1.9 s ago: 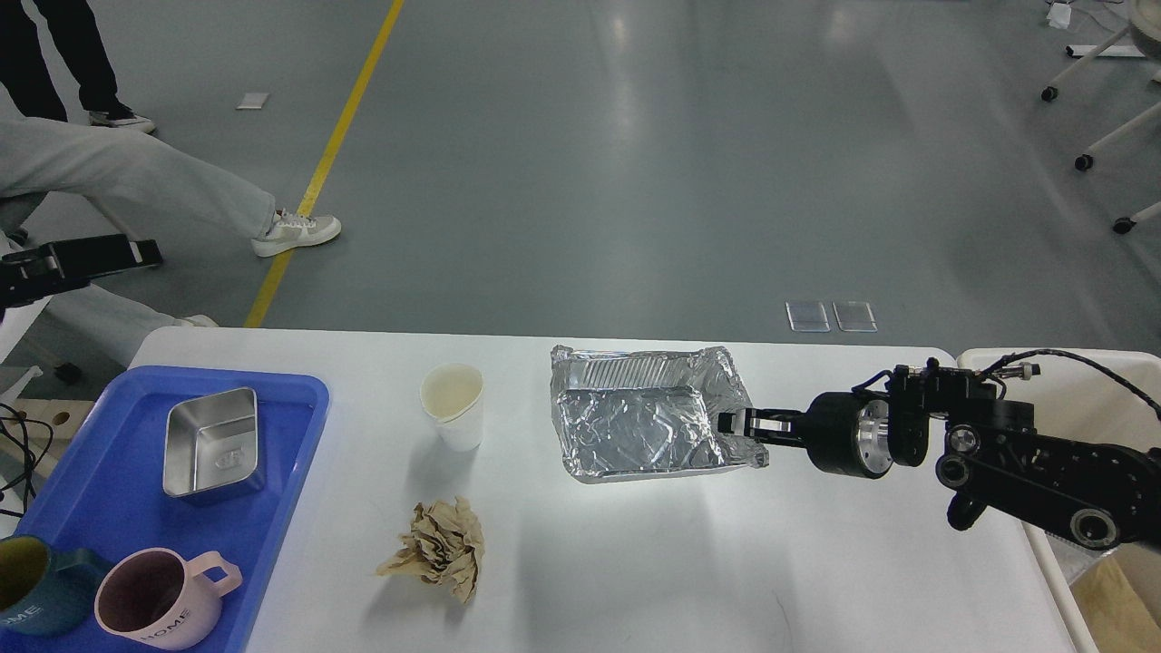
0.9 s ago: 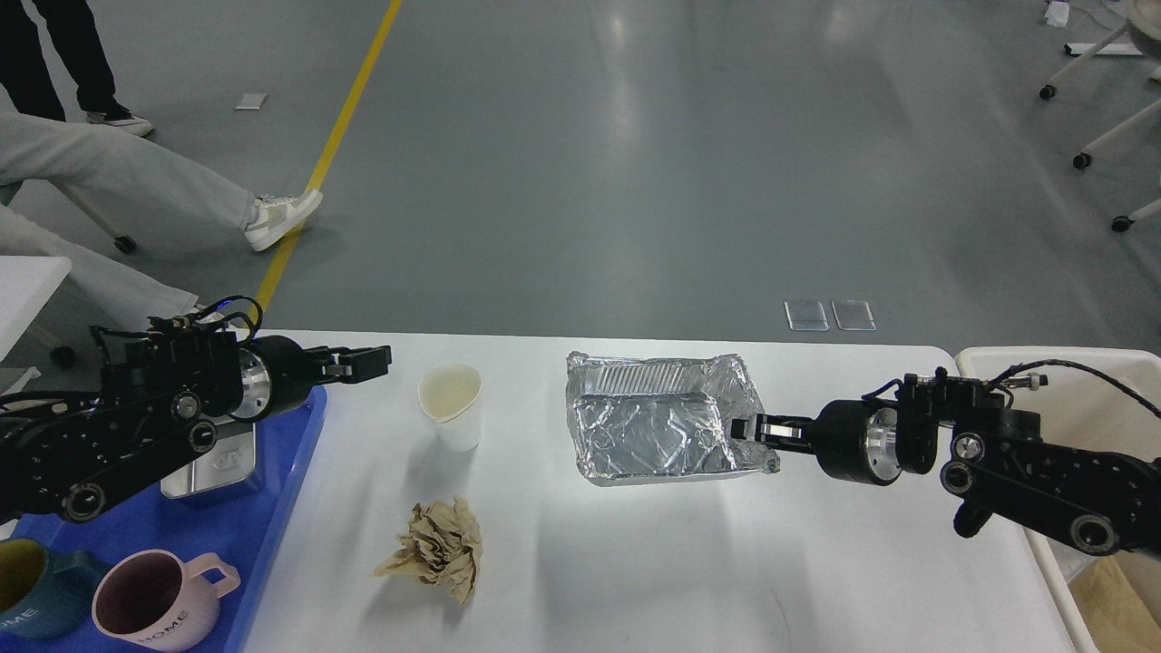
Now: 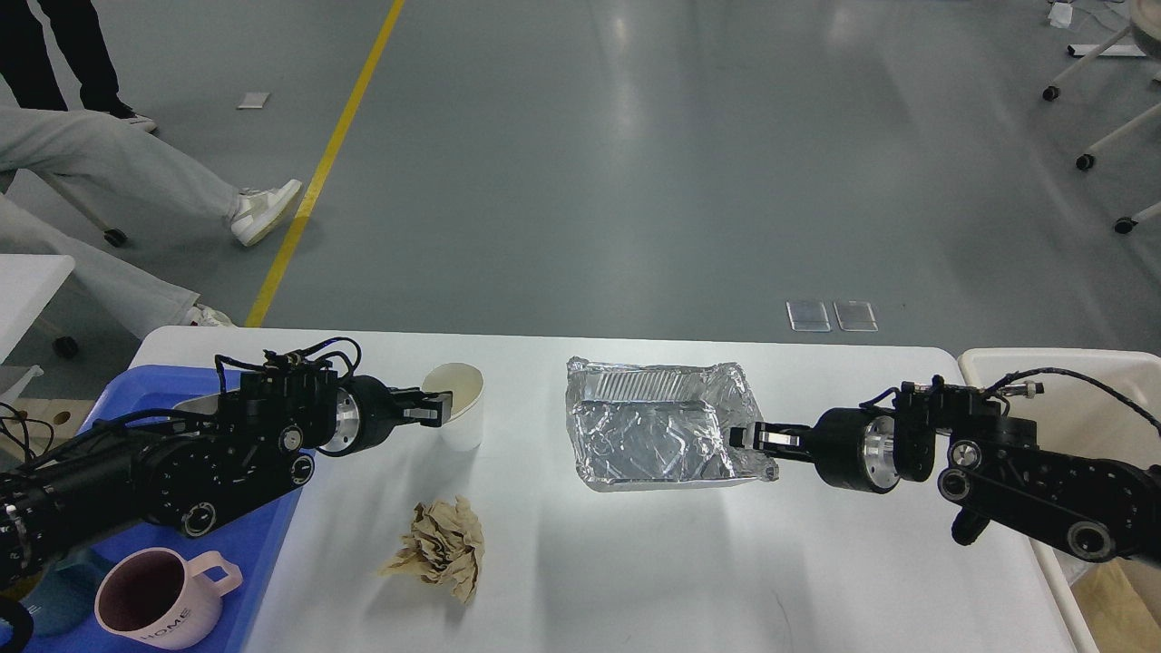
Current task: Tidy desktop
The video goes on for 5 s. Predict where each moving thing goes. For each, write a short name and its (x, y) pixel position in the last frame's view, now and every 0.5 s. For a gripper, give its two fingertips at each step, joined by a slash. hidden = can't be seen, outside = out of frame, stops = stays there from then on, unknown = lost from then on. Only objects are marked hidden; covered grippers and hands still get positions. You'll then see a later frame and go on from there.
white paper cup: (455, 406) (455, 413) (380, 297) (242, 79) (420, 130) (636, 291) (707, 372) (718, 397) stops
robot's left gripper: (445, 394)/(421, 391) (429, 400)/(429, 400) (340, 268)/(339, 268) (169, 19)/(168, 20) (379, 105)/(378, 105) (636, 278)/(634, 278) (697, 351)/(693, 350) (731, 366)/(695, 347) (688, 258)/(642, 237) (342, 210)/(294, 206) (120, 252)/(63, 260)

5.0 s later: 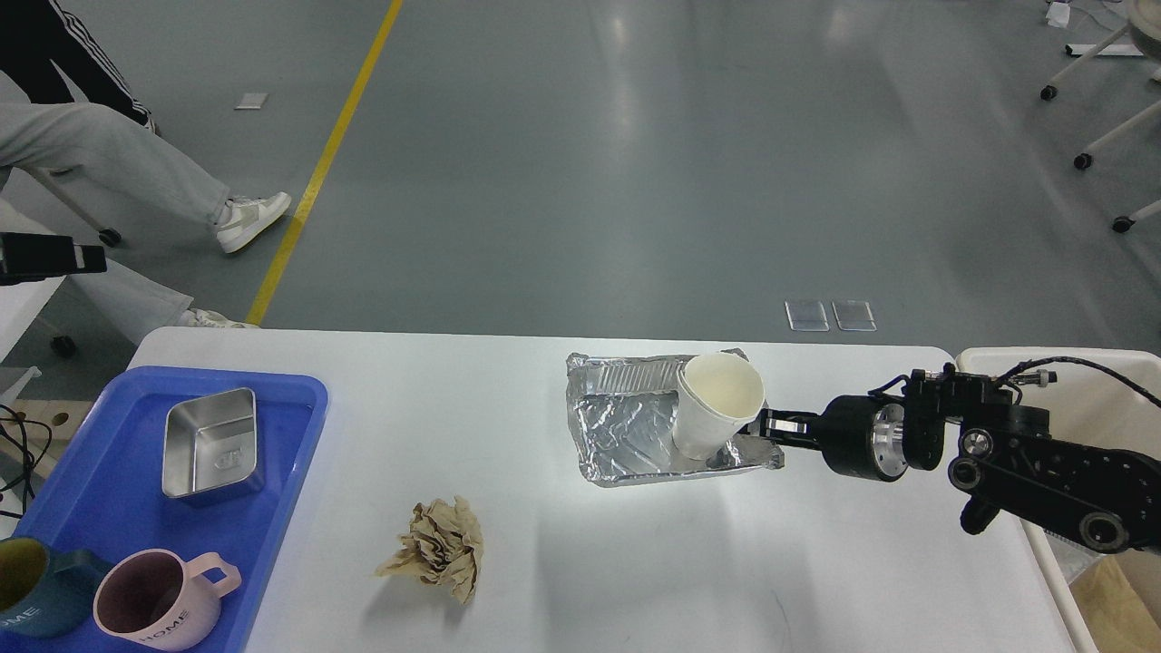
crumpled brown paper: (439, 548) (439, 548) (439, 548) (439, 548) (442, 548) (428, 540) (376, 490) (211, 250) (232, 211) (408, 279) (585, 361)
robot's left gripper: (115, 253)/(58, 260) (41, 272)/outside (365, 416)/(311, 414) (419, 521)/(363, 517) (471, 536)/(419, 533) (456, 559)/(455, 559) (390, 490)/(387, 489) (219, 237)/(214, 237) (235, 200)/(230, 201) (527, 294)/(521, 294) (625, 361)/(618, 361)

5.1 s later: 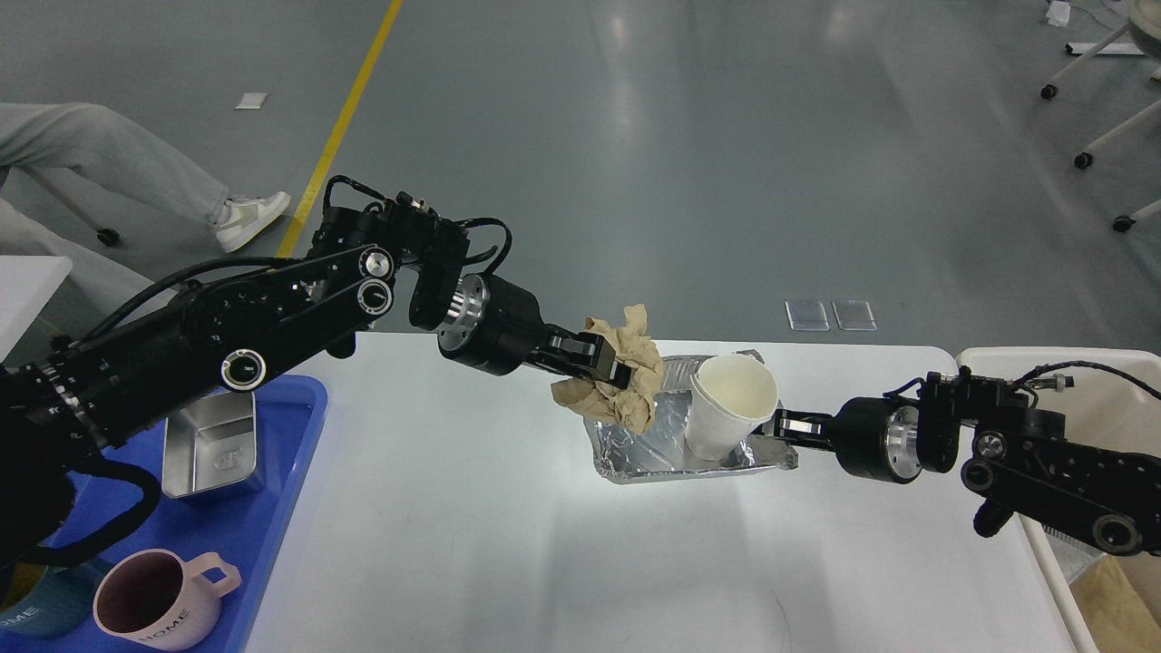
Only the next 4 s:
aluminium foil tray: (684, 417) (683, 421) (690, 411) (806, 362) (1051, 369) (1106, 435) (1125, 559) (1092, 538) (1094, 542)
white paper cup: (729, 404) (730, 406) (737, 398) (859, 361) (1107, 370) hidden (1070, 555) hidden hidden
crumpled brown paper: (613, 374) (630, 413) (647, 422) (769, 356) (1027, 347) (1088, 422) hidden hidden hidden
robot's left gripper: (629, 372)/(622, 371) (662, 388)/(635, 386) (674, 380)/(623, 380) (632, 242)/(585, 265) (508, 148)/(479, 194) (428, 86)/(426, 150) (380, 65)/(399, 141) (339, 40)/(372, 117) (290, 87)/(357, 144)
robot's right gripper: (745, 420)/(745, 420) (744, 416)/(744, 416) (750, 411)/(750, 411) (893, 368)/(893, 368) (1136, 433)/(1136, 433) outside outside outside (995, 240)/(940, 294)

